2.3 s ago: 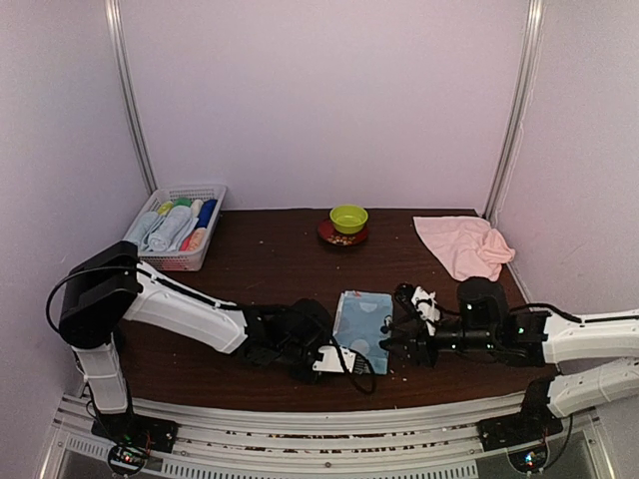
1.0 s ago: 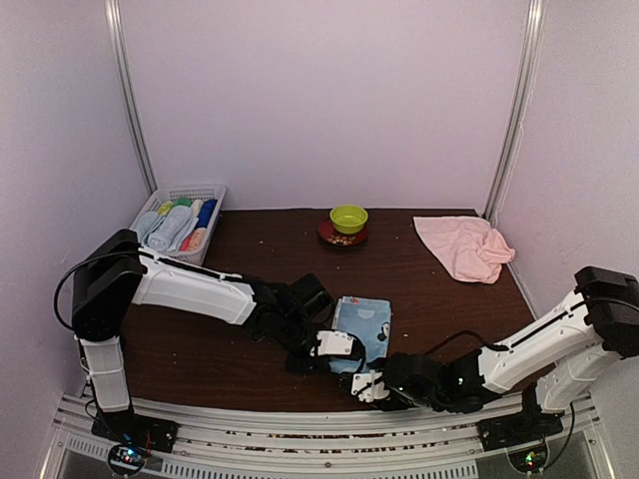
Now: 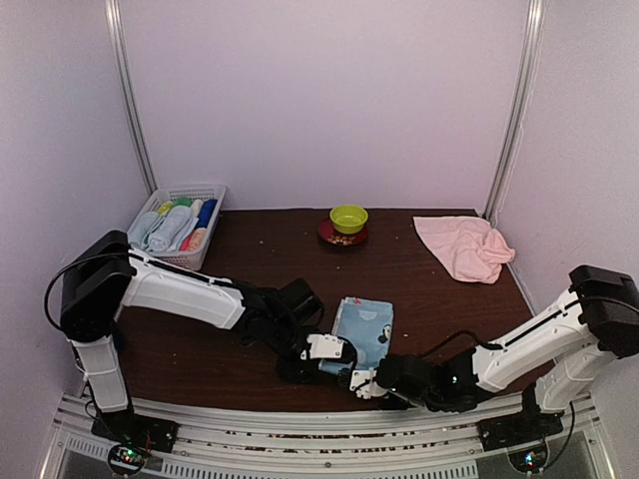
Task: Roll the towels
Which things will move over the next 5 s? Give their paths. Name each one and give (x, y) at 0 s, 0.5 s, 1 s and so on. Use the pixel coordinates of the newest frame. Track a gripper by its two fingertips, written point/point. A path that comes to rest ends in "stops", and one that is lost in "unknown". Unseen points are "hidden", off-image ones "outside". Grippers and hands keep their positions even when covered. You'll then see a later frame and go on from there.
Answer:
light blue patterned towel: (357, 336) (352, 336) (349, 334) (351, 334) (352, 334) (354, 334) (356, 334) (356, 334) (344, 331) (322, 327) (323, 329)
left gripper: (323, 368)/(316, 378) (310, 361)/(296, 376) (302, 352)/(288, 371) (302, 346)/(291, 371) (307, 352)/(304, 375) (321, 346)/(319, 371) (329, 348)/(327, 368) (328, 353)/(327, 368) (321, 356)/(319, 372) (308, 362)/(303, 381) (306, 366)/(300, 381)
right gripper: (363, 369)/(363, 392) (351, 363)/(364, 390) (340, 361)/(351, 387) (344, 364)/(355, 376) (355, 366)/(386, 371) (359, 366)/(379, 369) (363, 366)/(374, 368) (362, 364)/(373, 366) (352, 358)/(362, 361) (340, 343)/(350, 347) (361, 329)/(380, 340)

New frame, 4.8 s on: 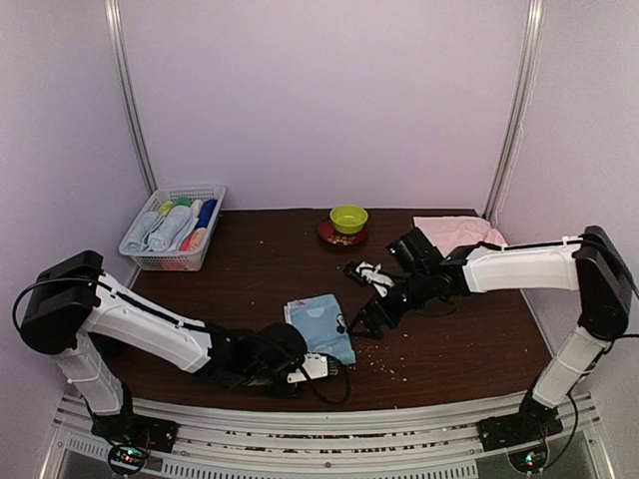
left gripper: (306, 367)/(300, 387) (307, 363)/(300, 371) (307, 359)/(300, 361) (307, 358)/(300, 359) (307, 358)/(300, 359) (304, 357)/(291, 355) (296, 331)/(272, 341) (284, 321)/(271, 362) (285, 329)/(282, 360) (294, 342)/(293, 362) (302, 345)/(300, 362)
right gripper: (348, 331)/(359, 336) (377, 327)/(402, 349) (369, 335)/(368, 369) (349, 339)/(343, 370) (339, 342)/(331, 368) (337, 346)/(333, 367) (335, 344)/(341, 363) (329, 347)/(338, 351) (330, 351)/(337, 351) (334, 354)/(340, 354) (334, 354)/(340, 354)

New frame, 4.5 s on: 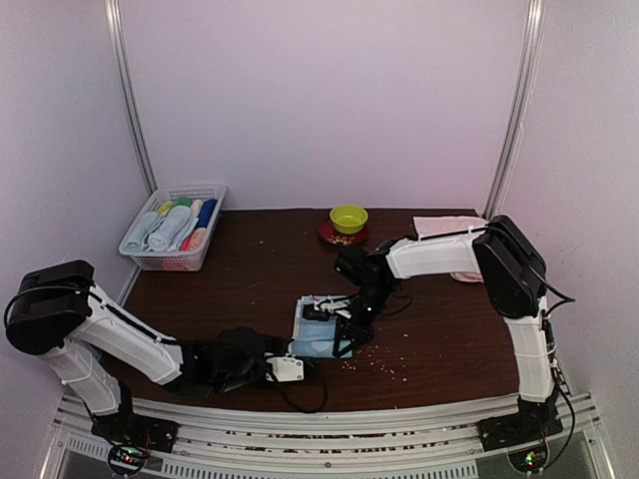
left gripper: (294, 341)/(293, 362) (301, 345)/(299, 362) (307, 350)/(304, 365) (310, 356)/(305, 373) (313, 357)/(306, 368) (318, 353)/(310, 355) (318, 352)/(310, 352) (318, 351)/(310, 351) (318, 352)/(309, 351) (301, 345)/(290, 351) (293, 337)/(279, 358)
right gripper: (334, 354)/(340, 354) (334, 354)/(340, 354) (339, 351)/(346, 353) (350, 341)/(361, 350) (379, 308)/(404, 330) (389, 300)/(375, 347) (367, 325)/(361, 359) (348, 335)/(343, 362) (343, 341)/(337, 362) (339, 339)/(341, 357) (336, 338)/(345, 345)

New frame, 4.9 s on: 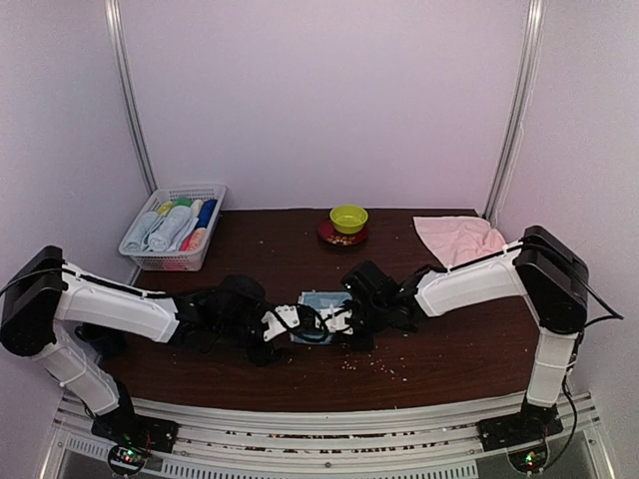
light blue patterned towel: (323, 318) (324, 319) (324, 319) (326, 321) (326, 322) (326, 322) (327, 323) (331, 322) stops
left gripper: (292, 339)/(277, 359) (296, 332)/(286, 356) (300, 325)/(296, 352) (306, 328)/(303, 352) (308, 330)/(305, 353) (311, 327)/(308, 353) (312, 329)/(309, 355) (311, 343)/(305, 363) (313, 345)/(306, 357) (323, 342)/(312, 345) (324, 342)/(314, 343)
right gripper: (336, 337)/(345, 345) (334, 338)/(342, 343) (332, 339)/(338, 340) (334, 341)/(340, 341) (334, 342)/(340, 342) (334, 342)/(340, 342) (336, 342)/(342, 343) (348, 335)/(358, 343) (375, 302)/(401, 322) (385, 279)/(406, 309) (373, 300)/(381, 331)

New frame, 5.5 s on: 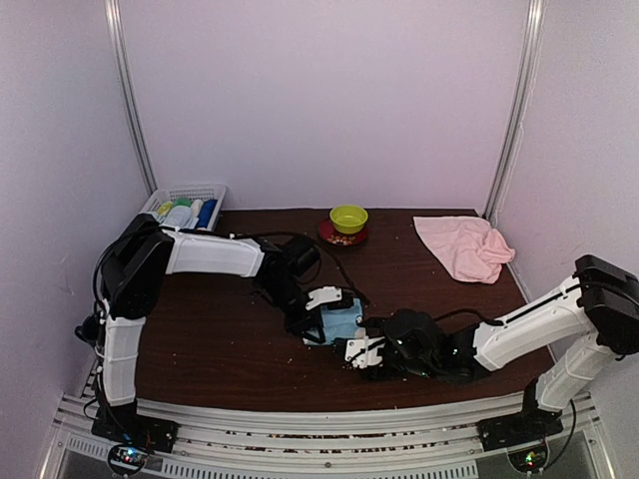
left gripper: (324, 341)/(316, 342) (326, 340)/(318, 342) (323, 336)/(314, 338) (311, 322)/(301, 333) (292, 298)/(282, 329) (283, 302)/(281, 339) (292, 316)/(292, 348) (306, 325)/(303, 349) (309, 332)/(307, 351) (310, 343)/(305, 360) (320, 343)/(311, 349)
right gripper: (359, 323)/(354, 356) (345, 322)/(340, 352) (339, 325)/(335, 350) (337, 325)/(337, 346) (335, 327)/(340, 339) (330, 327)/(337, 332) (327, 332)/(334, 333) (328, 338)/(334, 339) (328, 340)/(334, 341) (342, 335)/(348, 341) (376, 333)/(398, 346)

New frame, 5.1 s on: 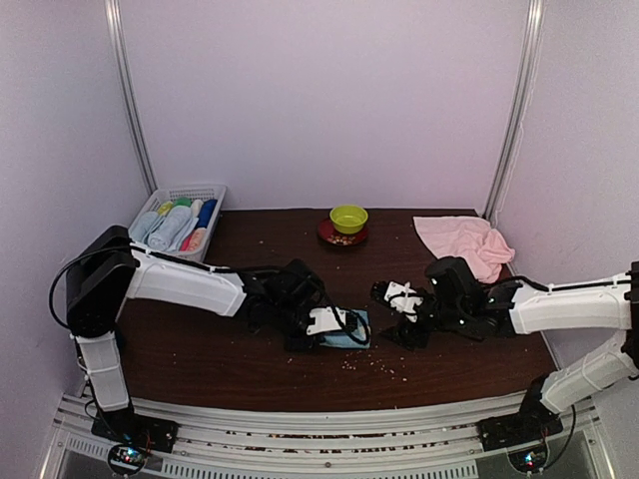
light blue patterned towel: (340, 328) (340, 326) (340, 324) (339, 322) (335, 320) (330, 317) (325, 313) (324, 304) (322, 300) stops
left gripper: (321, 342)/(313, 347) (327, 335)/(319, 336) (327, 334)/(319, 335) (326, 332)/(318, 333) (314, 327)/(303, 332) (293, 318)/(279, 332) (277, 311)/(260, 331) (285, 312)/(269, 330) (296, 304)/(284, 320) (307, 293)/(300, 307) (312, 285)/(303, 297)
right gripper: (380, 333)/(405, 347) (368, 326)/(365, 356) (356, 325)/(353, 353) (344, 324)/(341, 349) (335, 321)/(336, 342) (329, 317)/(336, 332) (324, 313)/(335, 322) (320, 304)/(330, 308) (315, 299)/(324, 303) (311, 296)/(318, 302) (310, 296)/(317, 301)

